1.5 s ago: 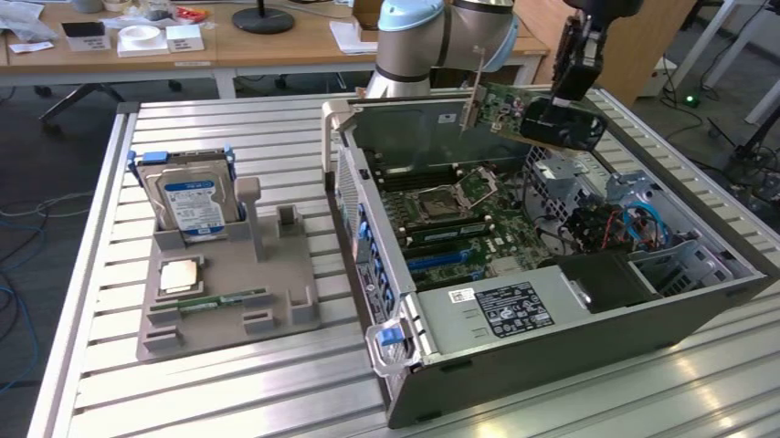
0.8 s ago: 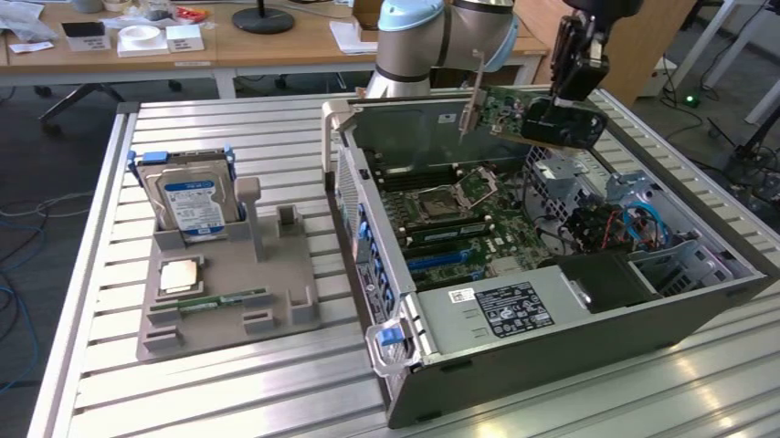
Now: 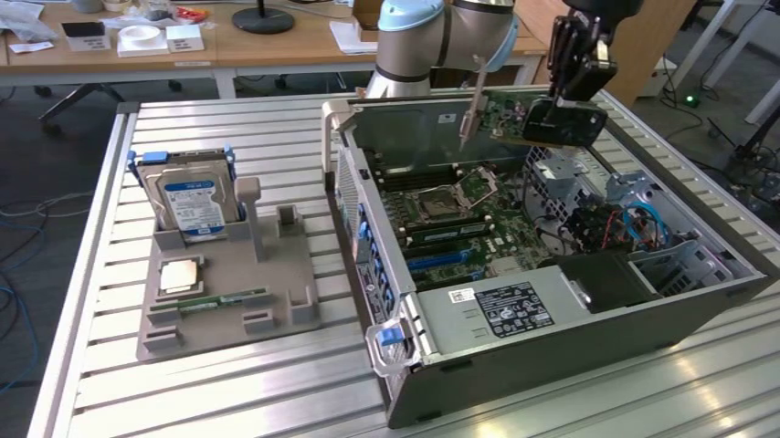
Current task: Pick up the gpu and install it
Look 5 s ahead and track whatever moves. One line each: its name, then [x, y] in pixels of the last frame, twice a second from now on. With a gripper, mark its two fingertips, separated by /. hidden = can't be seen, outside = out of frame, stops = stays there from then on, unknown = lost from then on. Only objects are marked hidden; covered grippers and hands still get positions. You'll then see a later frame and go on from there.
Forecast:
green graphics card with black cooler: [537, 122] [537, 123] [536, 124] [536, 125] [536, 125] [535, 125] [532, 127] [529, 129] [527, 131] stops
gripper: [550, 115]/[554, 123] [550, 116]/[555, 123] [550, 117]/[555, 124] [550, 118]/[556, 126] [550, 118]/[557, 126] [549, 117]/[555, 125] [547, 119]/[553, 126] [543, 123]/[549, 131] [541, 125]/[548, 133] [539, 127]/[545, 134] [536, 129]/[542, 137]

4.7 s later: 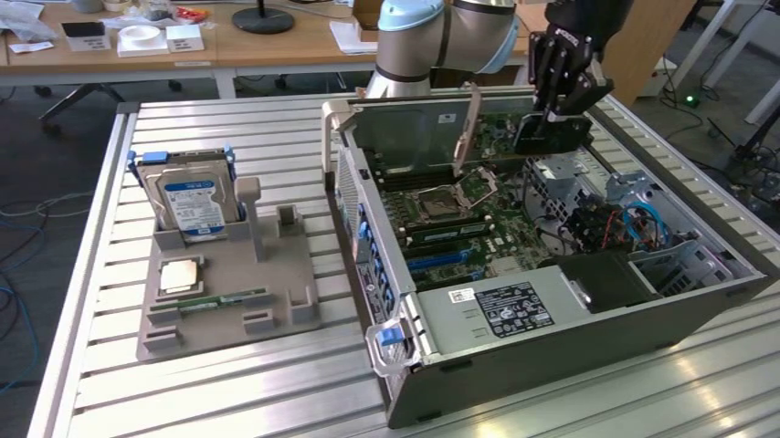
green graphics card with black cooler: [524, 135] [522, 136] [520, 137] [518, 139] [515, 145] [511, 151] [511, 155] [511, 157] [508, 165] stops
gripper: [538, 128]/[544, 136] [535, 130]/[541, 138] [532, 129]/[538, 137] [531, 132]/[537, 140] [528, 138]/[534, 146] [525, 144]/[531, 152] [524, 146]/[530, 154] [526, 151]/[531, 159] [524, 158]/[529, 167] stops

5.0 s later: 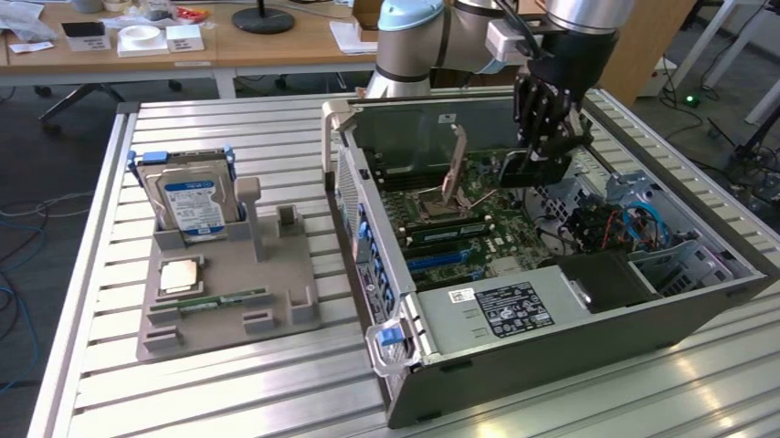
green graphics card with black cooler: [507, 169] [505, 175] [503, 180] [500, 183] [498, 184] [492, 186] [486, 188] [485, 190] [484, 193] stops
gripper: [522, 163]/[528, 171] [520, 167]/[525, 176] [518, 173]/[523, 181] [517, 176]/[522, 184] [514, 176]/[519, 185] [506, 178]/[511, 187] [501, 180]/[506, 189] [498, 185]/[503, 194] stops

